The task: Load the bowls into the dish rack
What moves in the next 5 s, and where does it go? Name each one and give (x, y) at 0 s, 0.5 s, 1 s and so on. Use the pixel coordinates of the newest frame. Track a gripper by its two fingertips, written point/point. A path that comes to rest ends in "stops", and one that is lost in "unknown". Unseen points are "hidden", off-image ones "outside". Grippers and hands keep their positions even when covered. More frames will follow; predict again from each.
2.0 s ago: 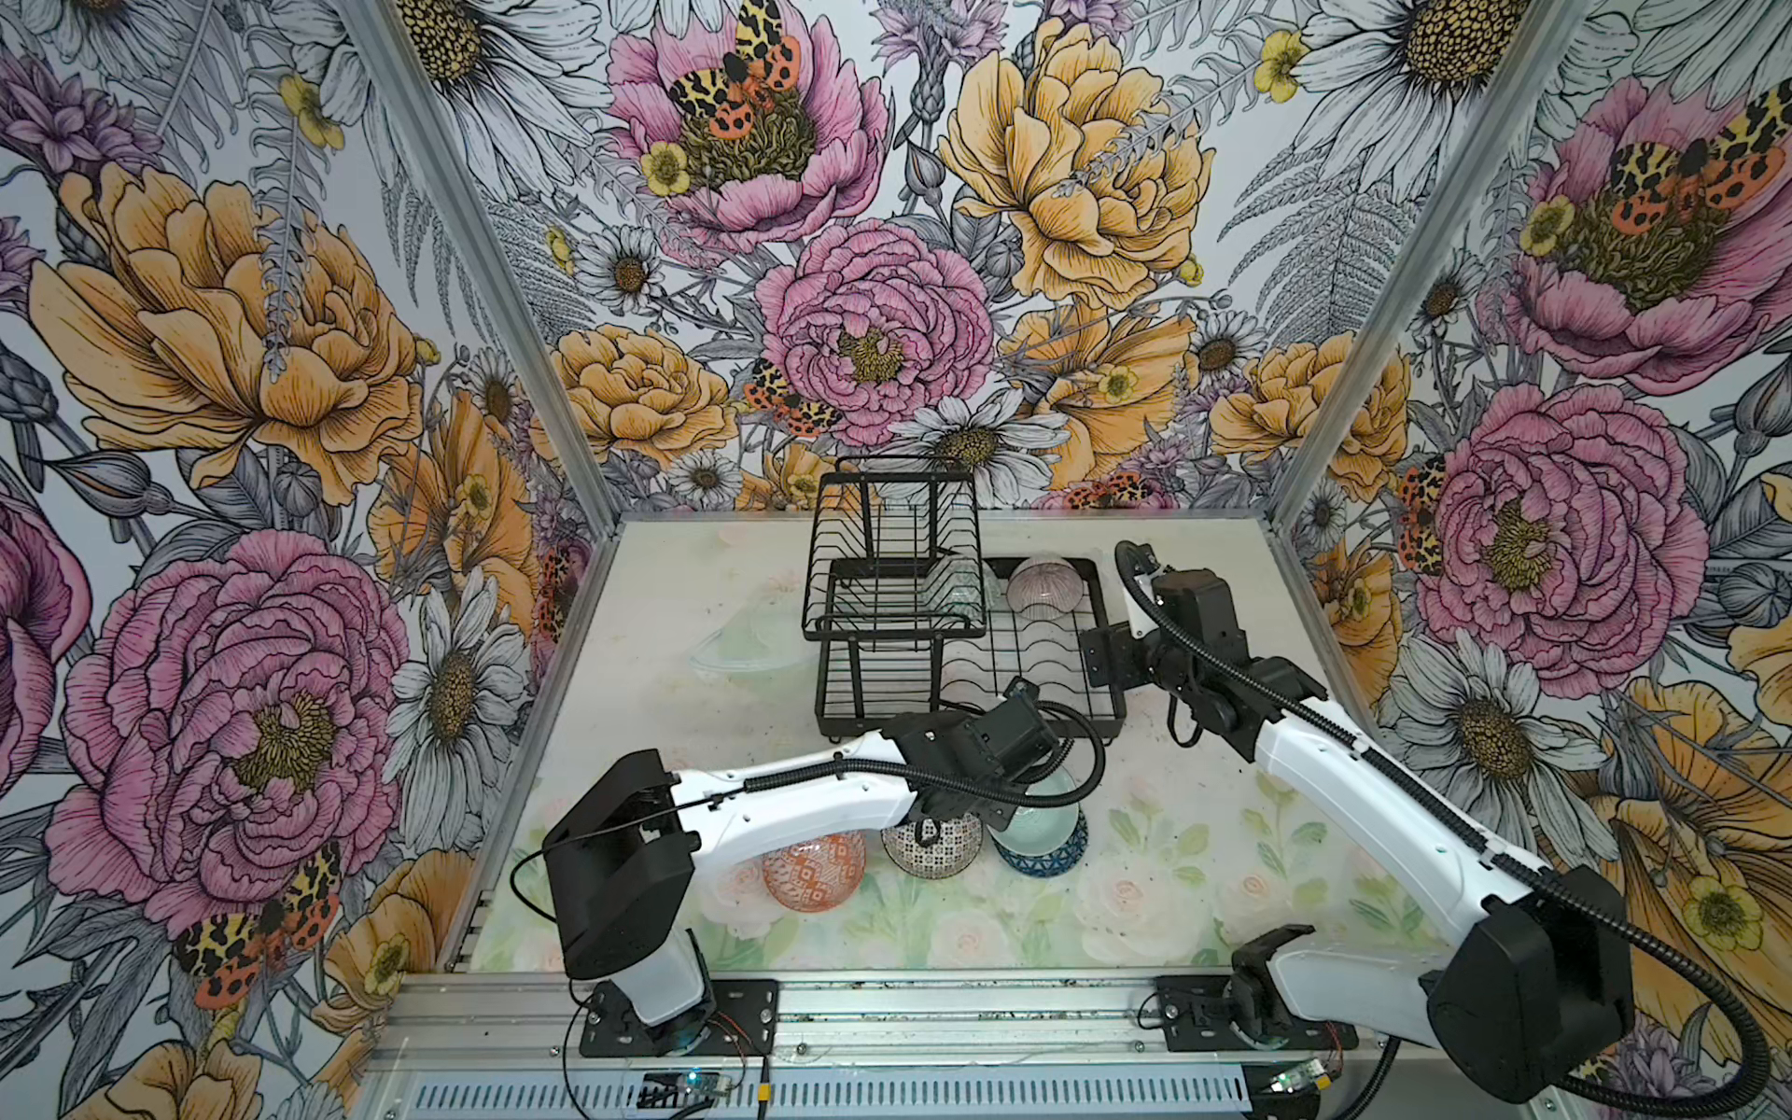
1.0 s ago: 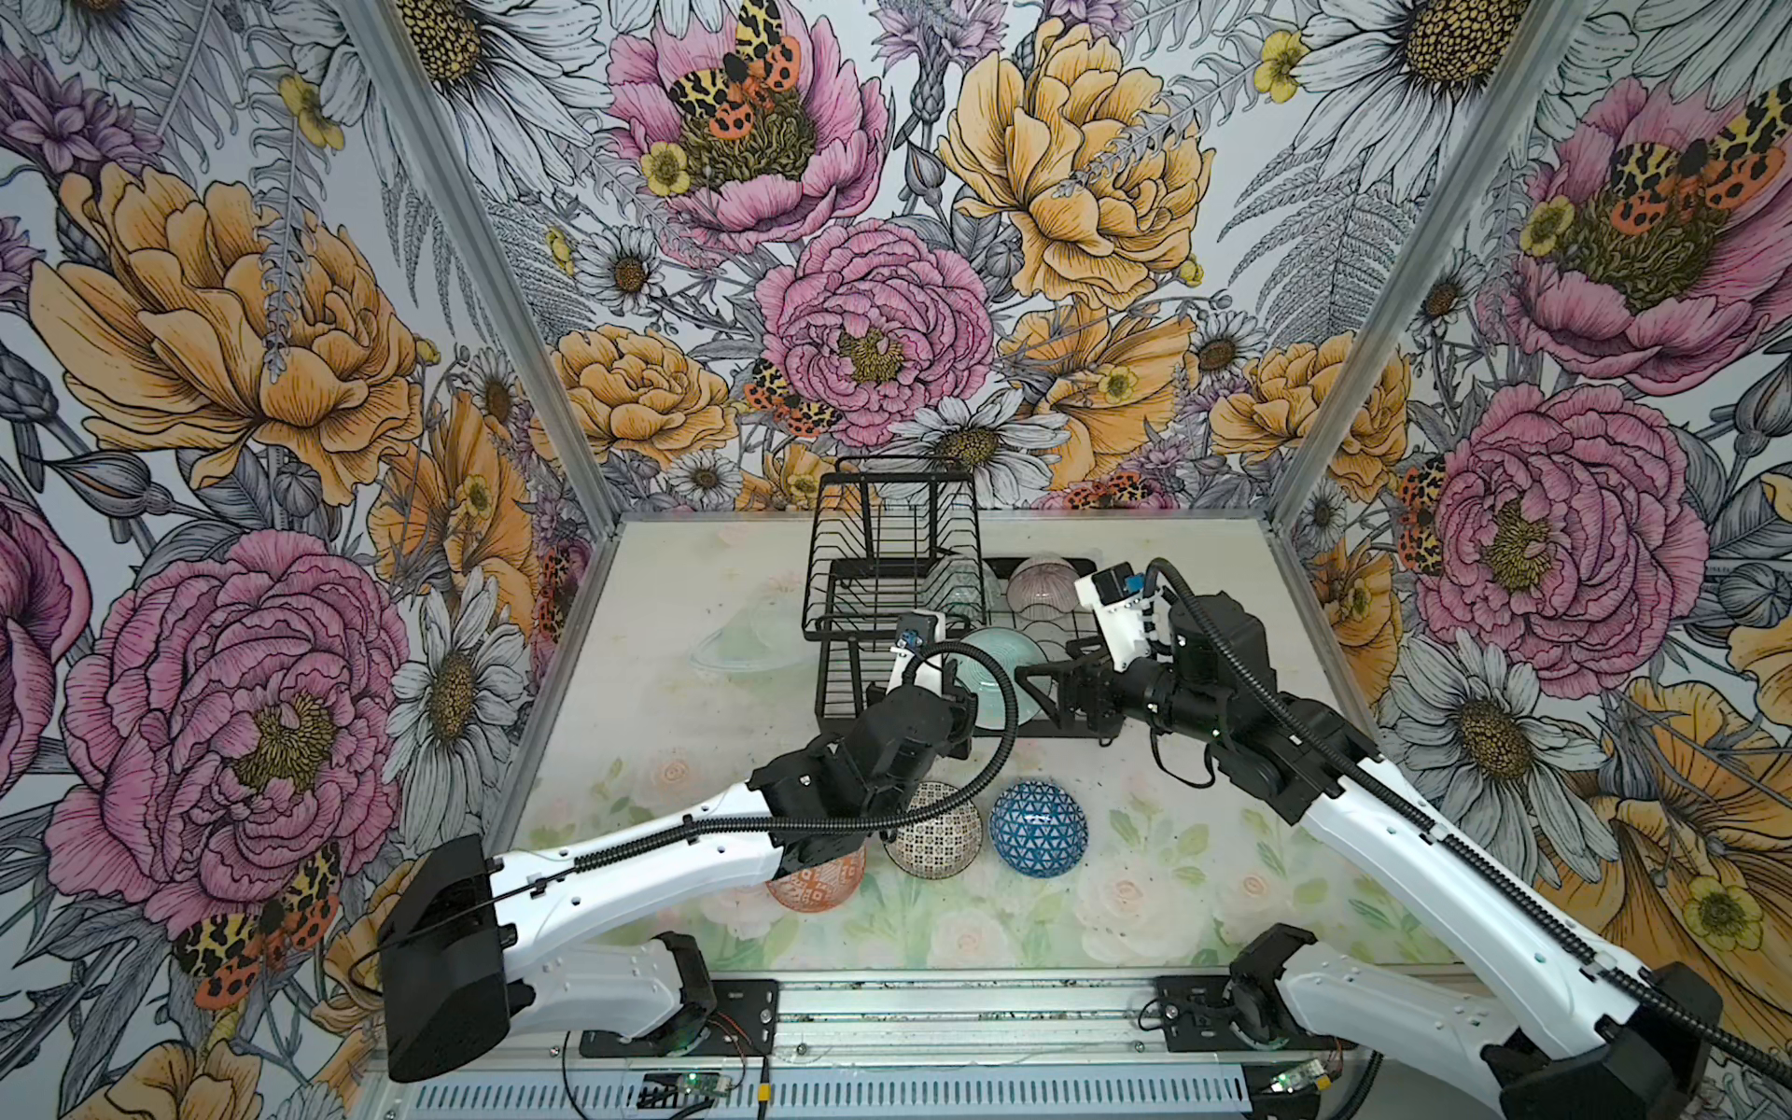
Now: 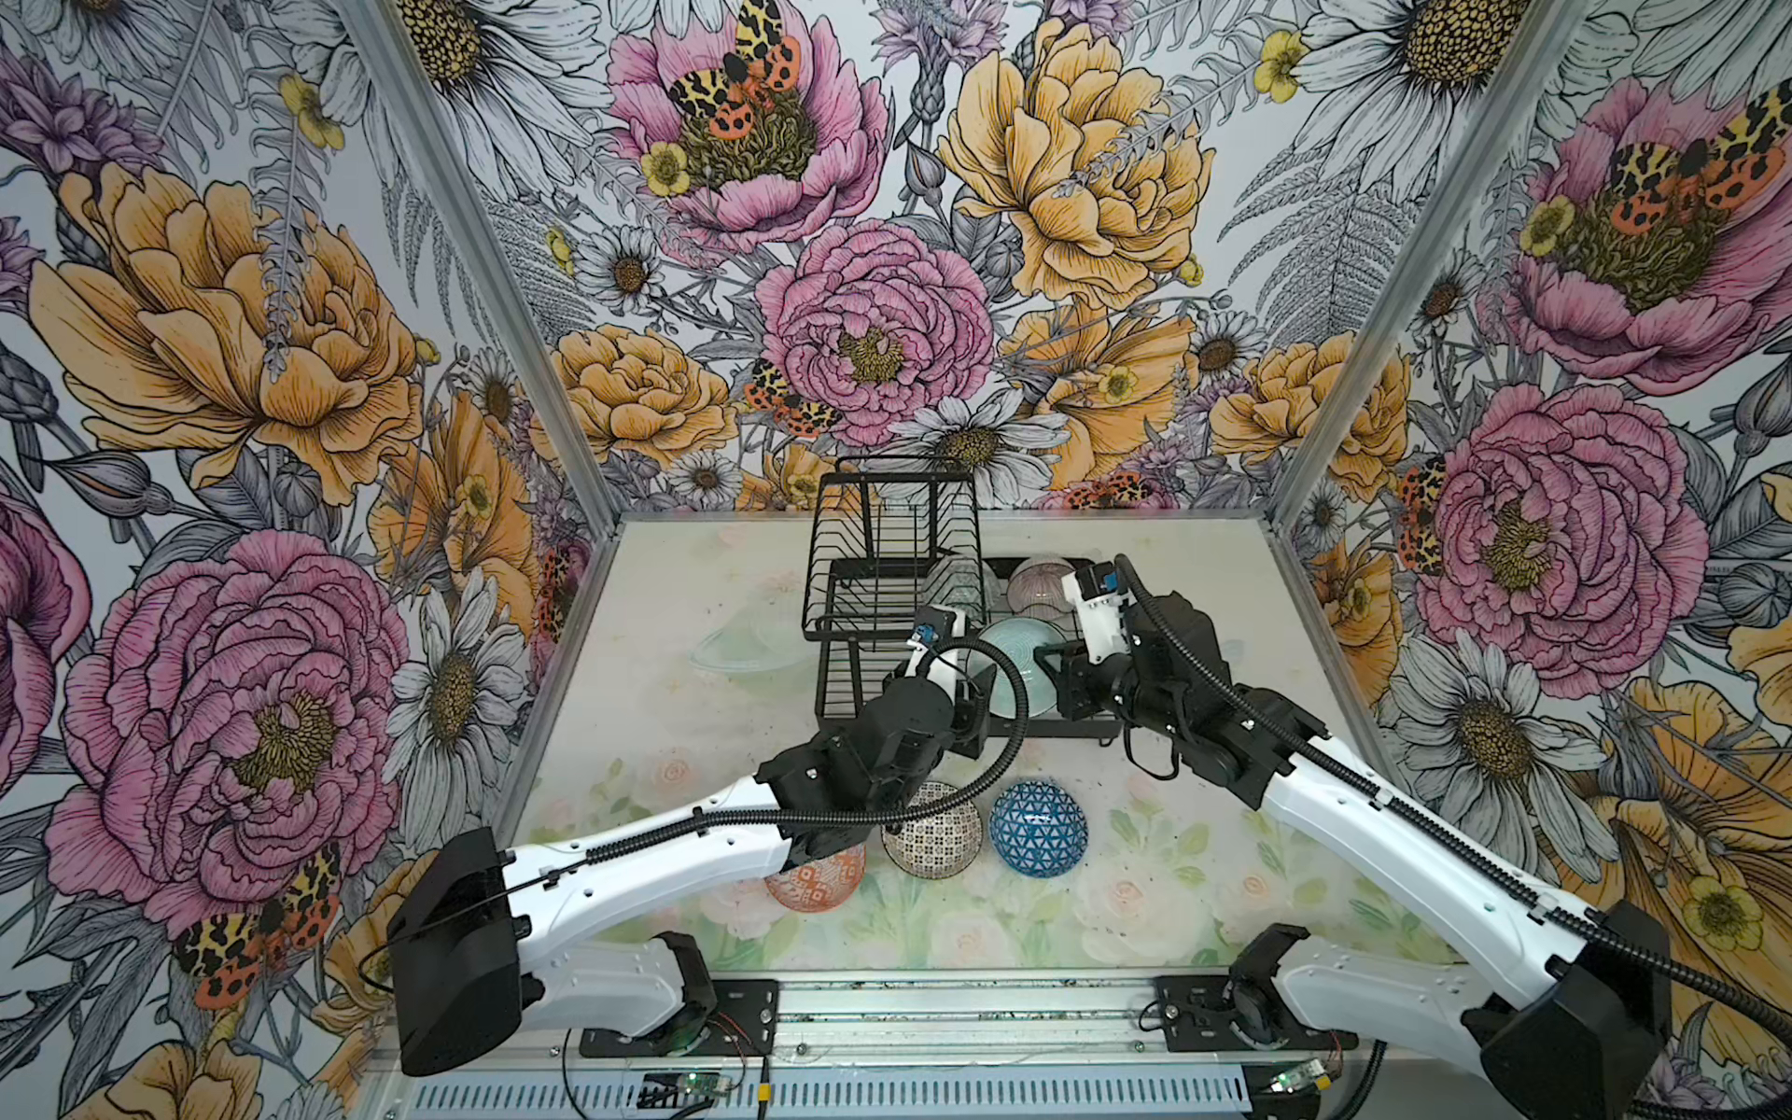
pale green bowl: (1019, 666) (1042, 650) (1028, 666) (991, 633) (969, 611) (957, 597) stops
robot's left gripper: (952, 656)/(994, 669) (894, 651)/(972, 685) (882, 655)/(957, 687) (882, 657)/(956, 690) (884, 659)/(957, 692) (883, 659)/(957, 692) (883, 665)/(956, 697) (881, 669)/(954, 702) (880, 672)/(953, 704) (872, 668)/(947, 699) (855, 673)/(931, 703)
robot's right gripper: (1038, 652)/(1046, 650) (1069, 628)/(1077, 624) (1058, 633)/(1065, 627) (1027, 605)/(1031, 600) (995, 590)/(999, 584) (982, 593)/(986, 587) (974, 600)/(978, 594) (973, 602)/(977, 595) (974, 604)/(982, 589) (981, 617)/(1014, 565) (1011, 642)/(1049, 587)

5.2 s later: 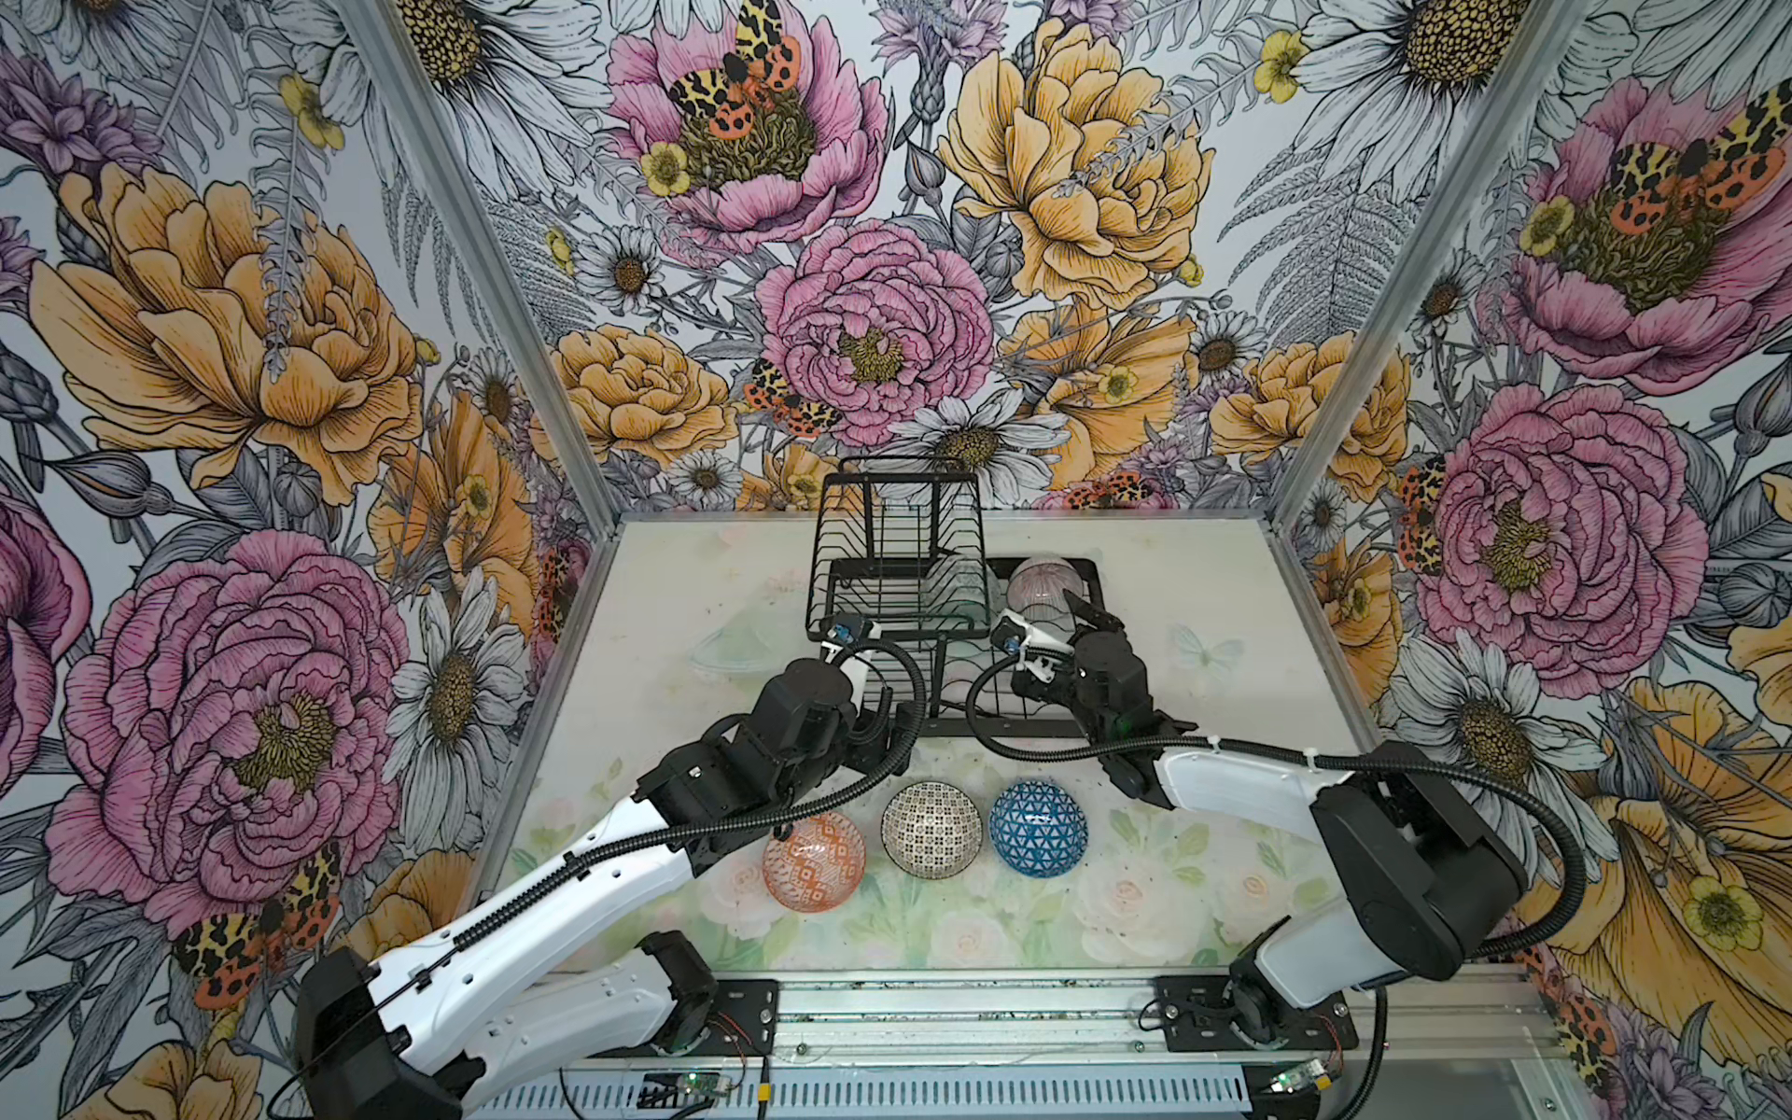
orange patterned bowl: (812, 862) (812, 862) (812, 862) (812, 862) (815, 862) (829, 851) (824, 834) (825, 790) (879, 719) (946, 689) (997, 687)
robot's left gripper: (845, 678)/(921, 707) (780, 728)/(860, 741) (747, 805)/(826, 798) (746, 845)/(819, 832) (764, 859)/(798, 853) (794, 843)/(797, 843) (776, 838)/(782, 837) (772, 785)/(777, 785) (830, 697)/(836, 698) (911, 671)/(917, 672) (971, 658)/(976, 660)
robot's right gripper: (1022, 647)/(1067, 594) (1031, 629)/(1099, 586) (1018, 636)/(1085, 598) (1029, 632)/(1096, 599) (1028, 635)/(1094, 602) (1030, 635)/(1096, 603) (1030, 636)/(1096, 605) (1034, 641)/(1099, 609) (1037, 632)/(1104, 599) (1007, 668)/(1064, 627) (994, 677)/(1054, 649)

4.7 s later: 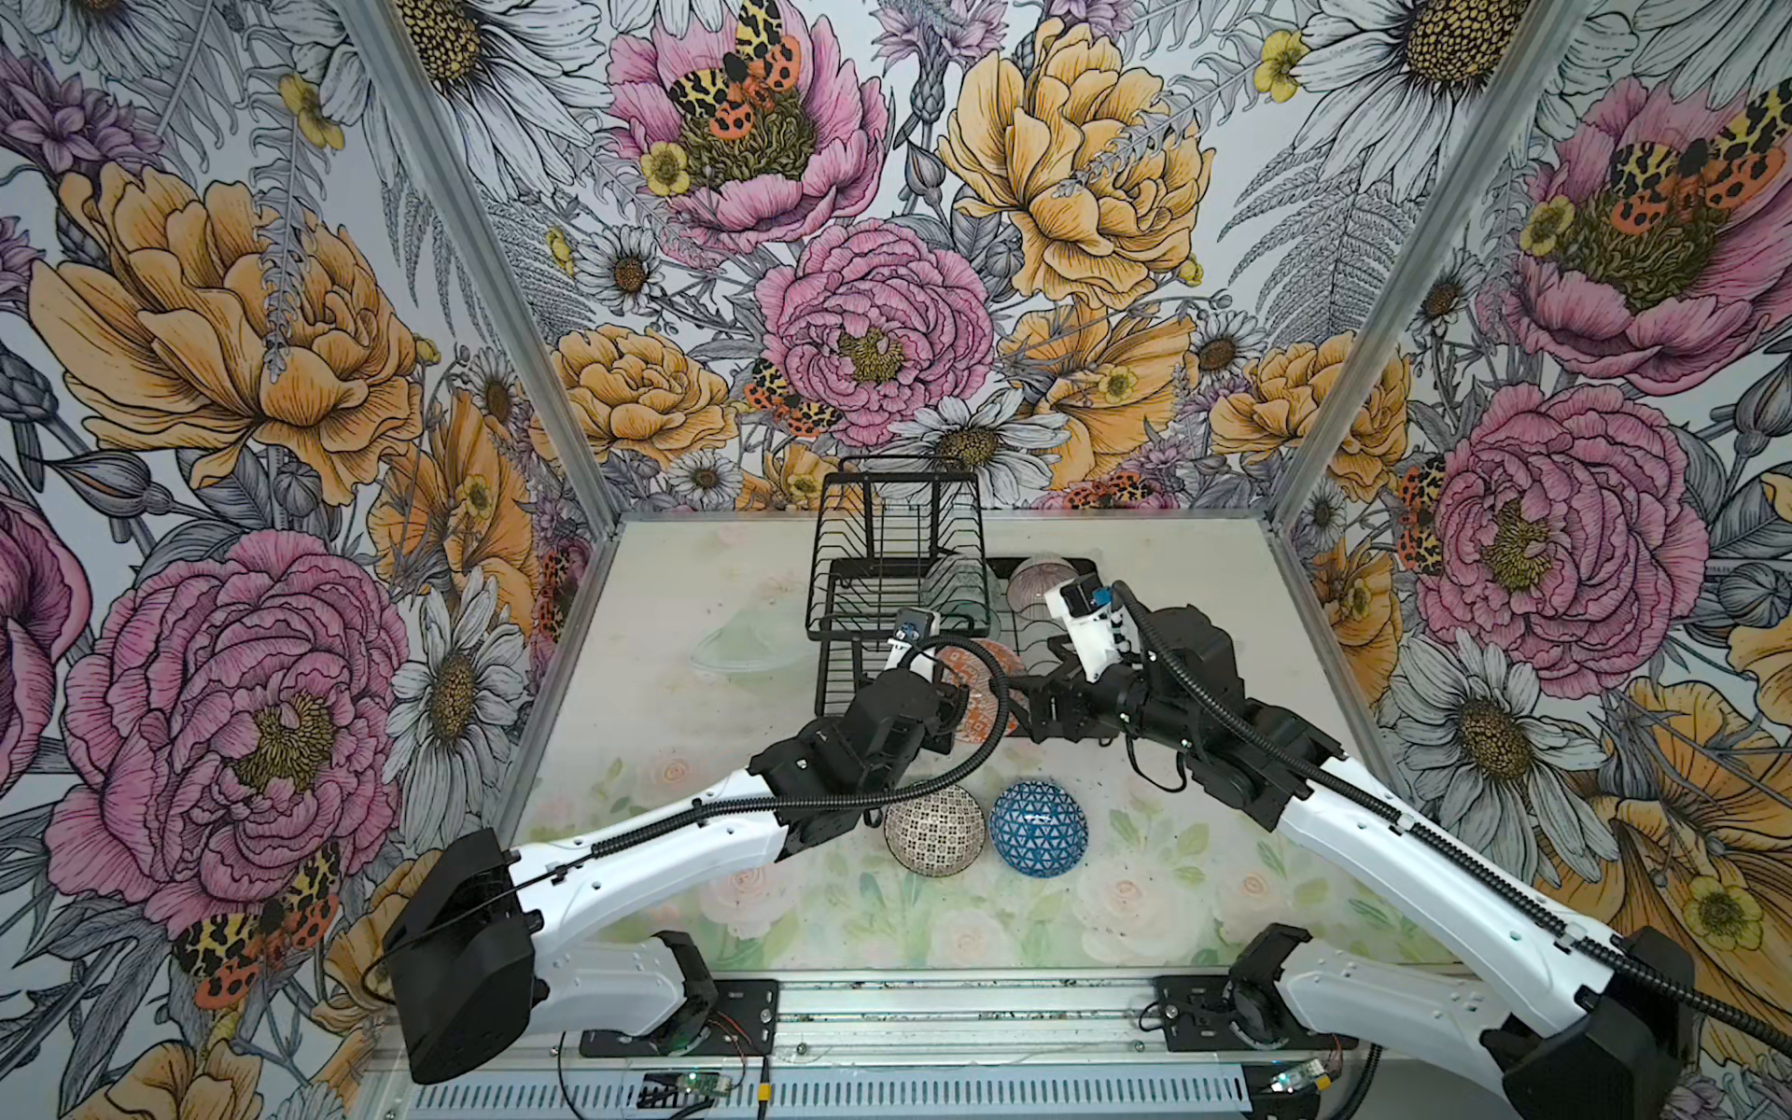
orange patterned bowl: (974, 689) (1016, 686) (1025, 680) (1037, 666) (1056, 661) (1058, 636) (1050, 619) stops
robot's left gripper: (936, 666)/(941, 667) (986, 659)/(991, 661) (986, 655)/(992, 657) (973, 643)/(1019, 662) (947, 660)/(1021, 696) (893, 631)/(974, 664) (879, 647)/(957, 680) stops
robot's right gripper: (993, 682)/(1049, 644) (1005, 666)/(1058, 648) (1036, 663)/(1047, 660) (1053, 646)/(1065, 643) (1087, 632)/(1101, 626) (1085, 601)/(1096, 593) (1060, 580)/(1069, 571) (1058, 570)/(1064, 561) (1062, 575)/(1068, 565) (1063, 584)/(1068, 575) (1060, 589)/(1064, 580)

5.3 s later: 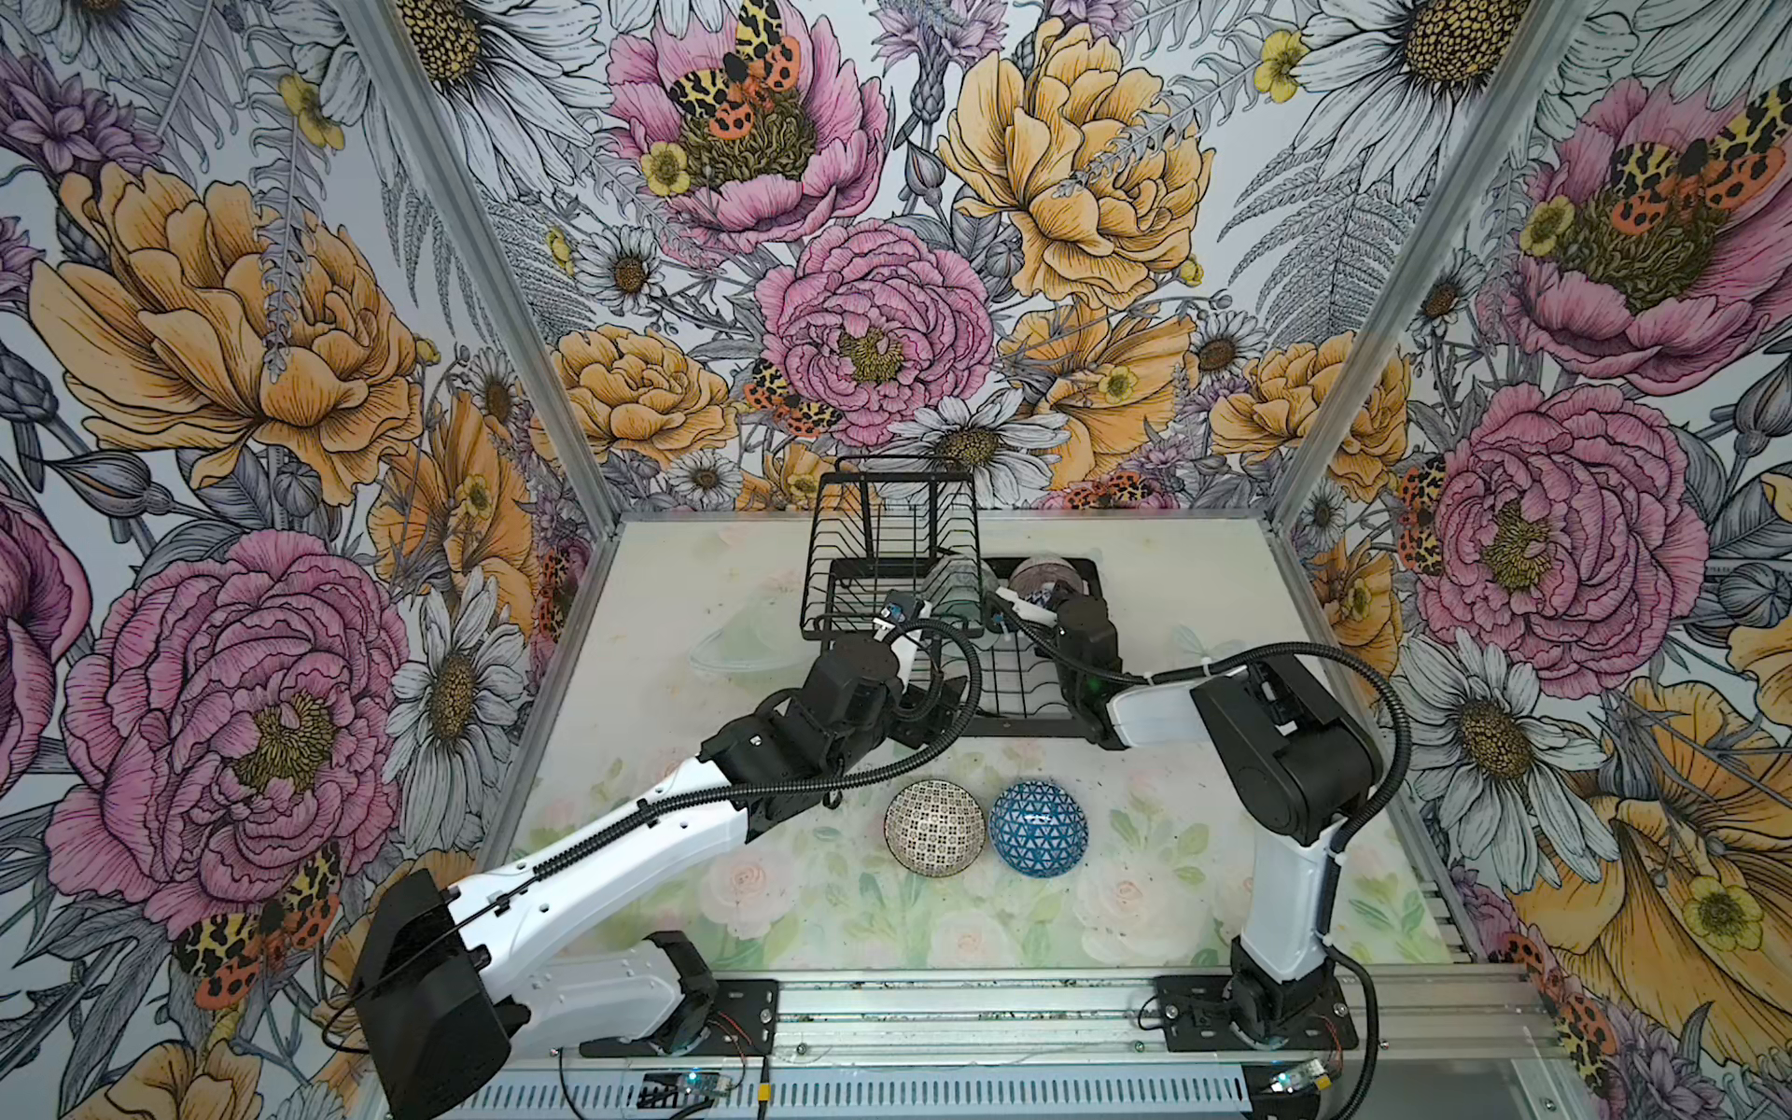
robot's left gripper: (889, 648)/(963, 683) (887, 648)/(961, 682) (888, 645)/(961, 678) (888, 645)/(961, 678) (886, 644)/(960, 678) (877, 650)/(951, 678) (875, 682)/(951, 703) (853, 757)/(928, 776) (862, 802)/(933, 819) (853, 835)/(919, 852) (875, 831)/(920, 842)
robot's right gripper: (1057, 592)/(1062, 584) (1054, 601)/(1059, 591) (1054, 604)/(1060, 592) (1045, 624)/(1061, 593) (1038, 628)/(1064, 589) (1031, 628)/(1082, 577) (1051, 663)/(1120, 627) (1023, 685)/(1087, 654) (1019, 679)/(1081, 645) (1025, 702)/(1086, 670) (1026, 706)/(1089, 675)

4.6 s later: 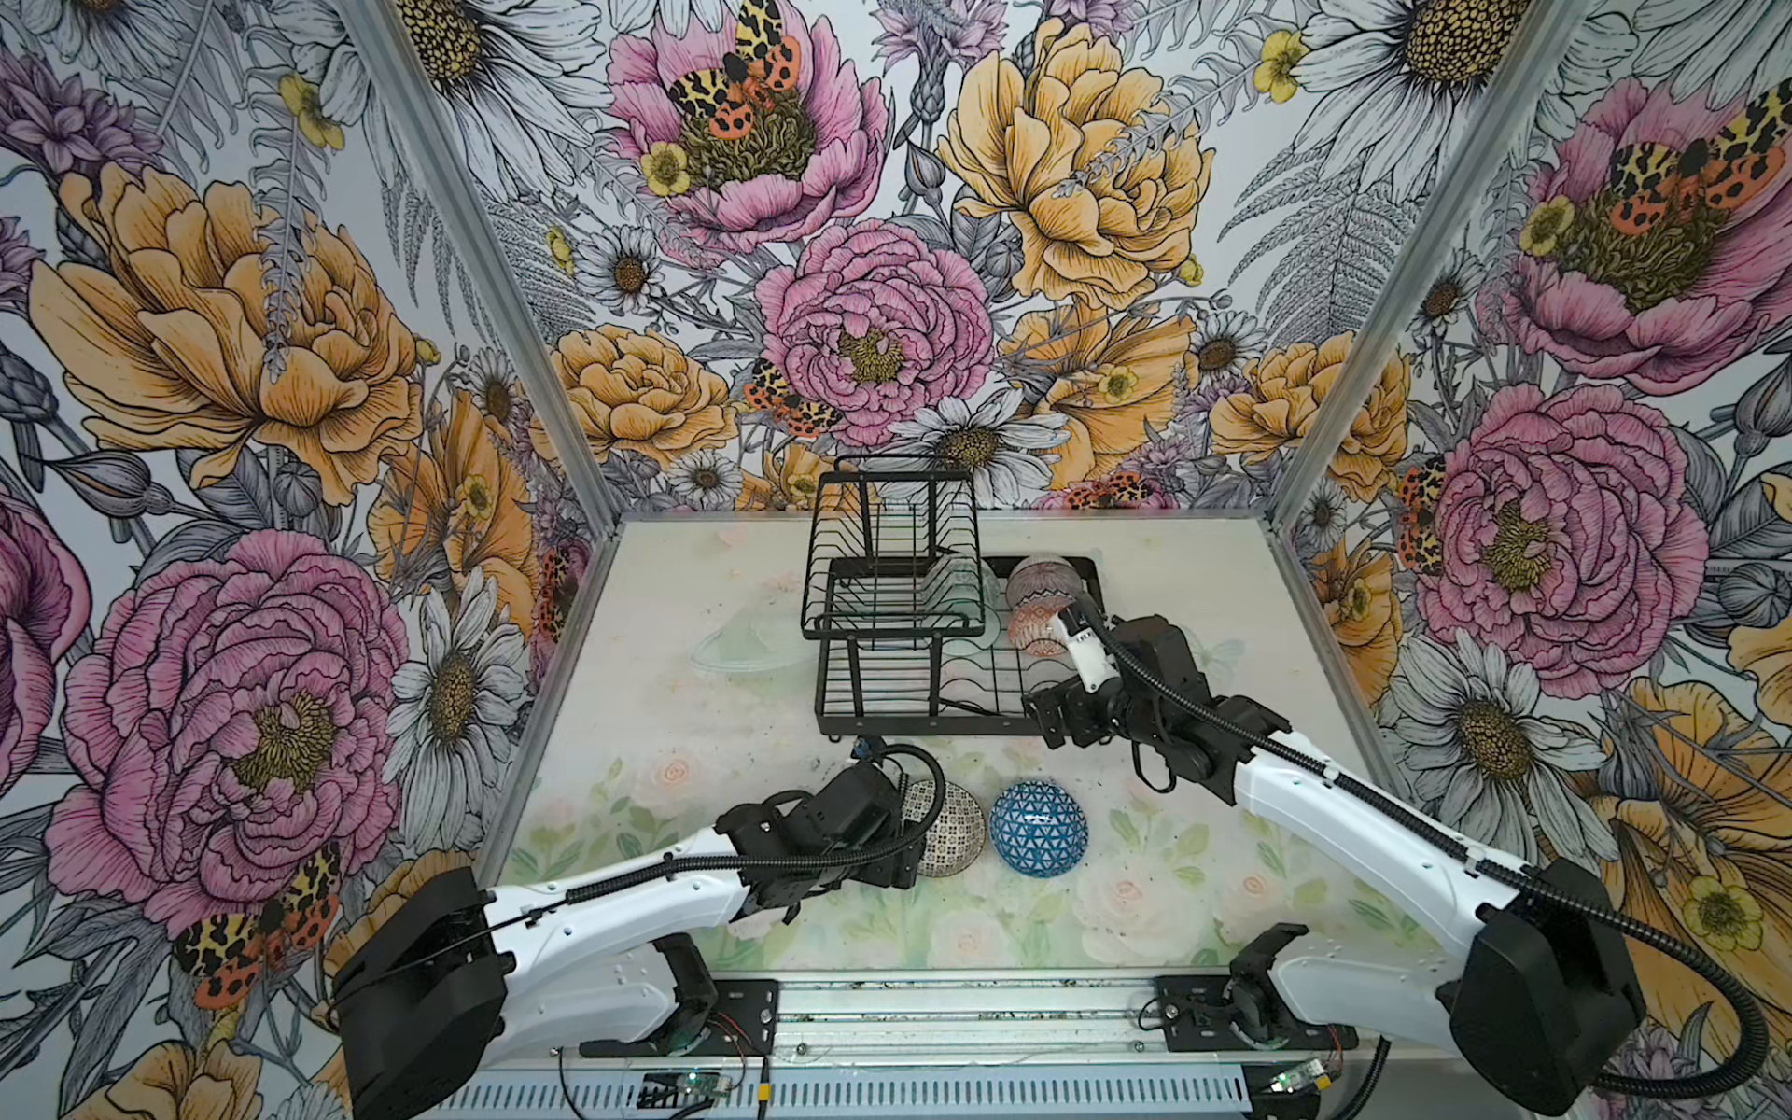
white and brown patterned bowl: (935, 826) (937, 830) (937, 836) (923, 822) (942, 755) (956, 736) (968, 730) (978, 729) (986, 736) (1006, 740) (1033, 698)
robot's left gripper: (859, 830)/(923, 846) (880, 827)/(921, 837) (904, 822)/(912, 824) (882, 803)/(889, 805) (892, 720)/(899, 722) (929, 705)/(937, 708) (937, 694)/(944, 697) (941, 696)/(948, 698) (944, 697)/(954, 700) (908, 686)/(985, 714) (880, 686)/(959, 712)
robot's right gripper: (1024, 701)/(1086, 670) (1027, 710)/(1089, 679) (1030, 717)/(1093, 685) (1030, 715)/(1093, 683) (1008, 699)/(1062, 663) (972, 715)/(1024, 682) (971, 710)/(1016, 688) (990, 701)/(1003, 694) (1000, 706)/(1007, 703) (1016, 708)/(1023, 704) (1060, 661)/(1067, 656)

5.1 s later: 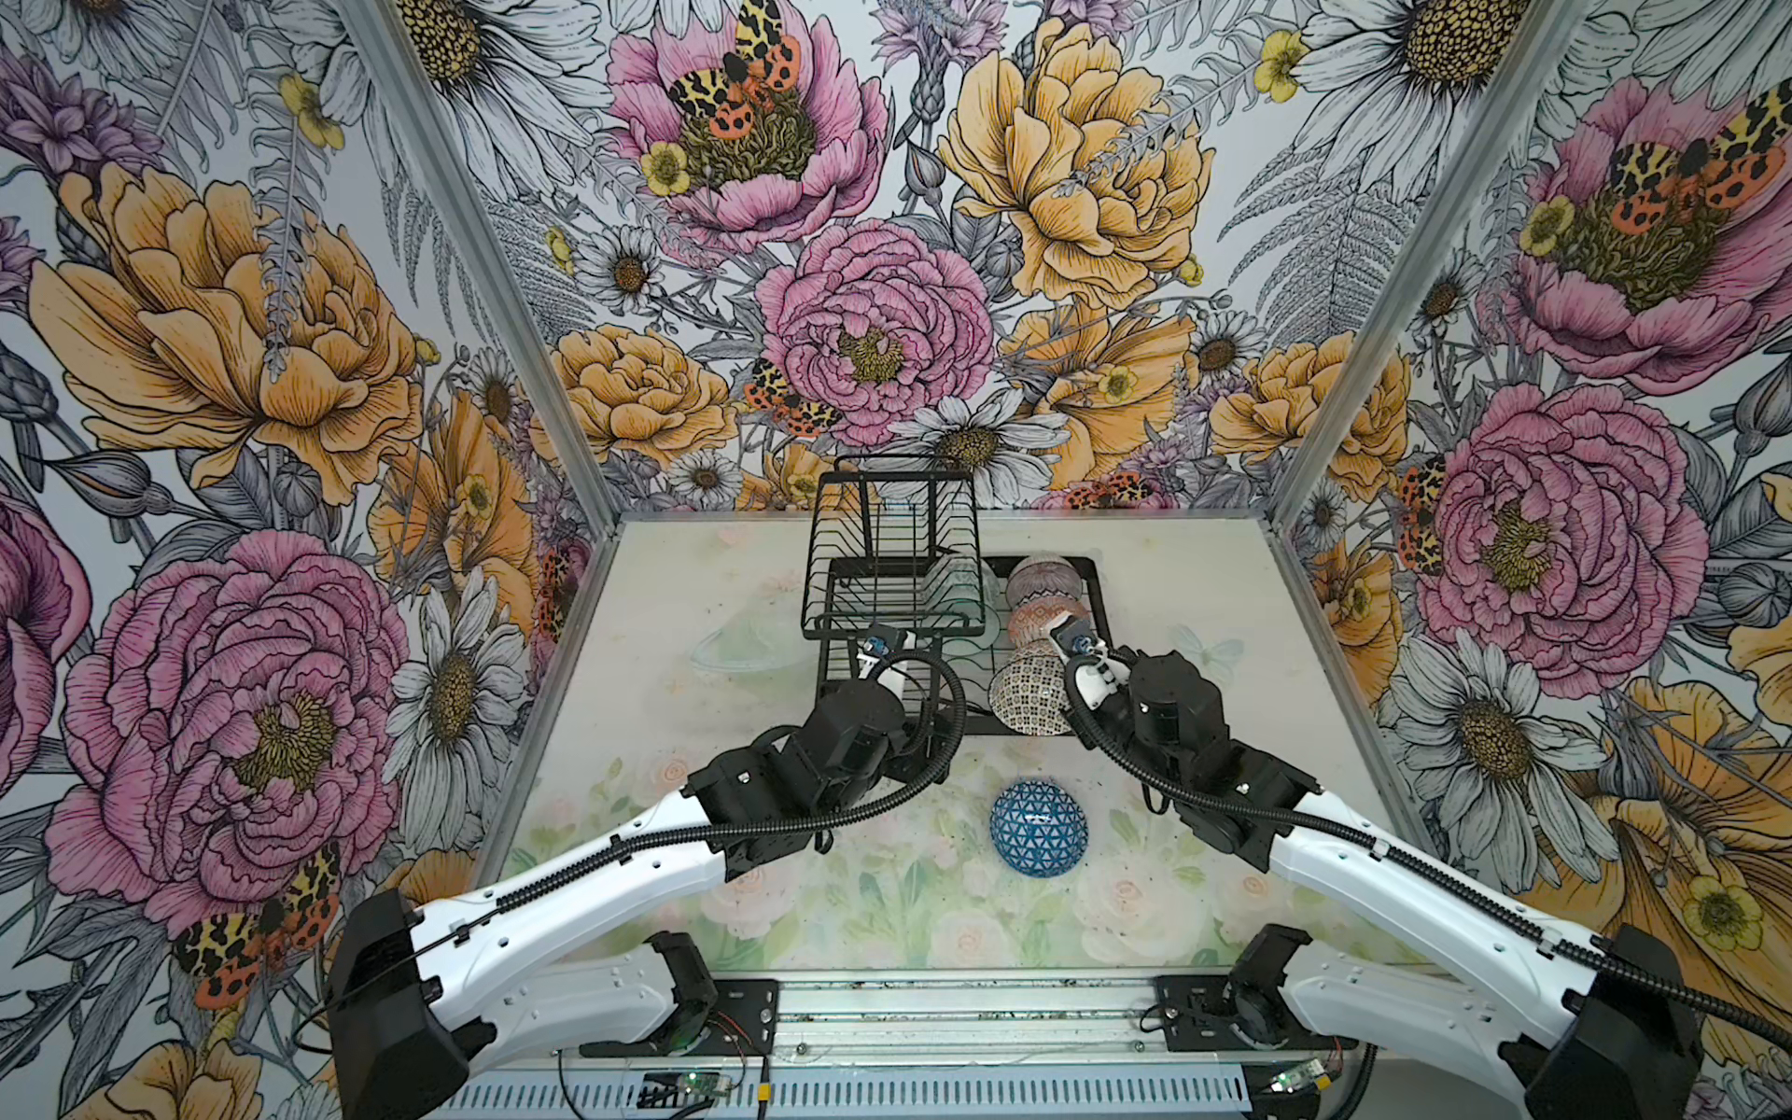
white and brown patterned bowl: (1036, 692) (1025, 686) (1001, 682) (984, 670) (972, 660) (965, 656) (963, 656) (963, 660) (961, 665) stops
robot's right gripper: (1060, 655)/(1068, 649) (1040, 640)/(1045, 633) (1012, 633)/(1015, 628) (995, 610)/(999, 604) (989, 604)/(992, 598) (975, 609)/(978, 603) (968, 611)/(971, 605) (964, 618)/(968, 612) (960, 632)/(964, 626) (960, 641)/(966, 629) (962, 662)/(985, 614)

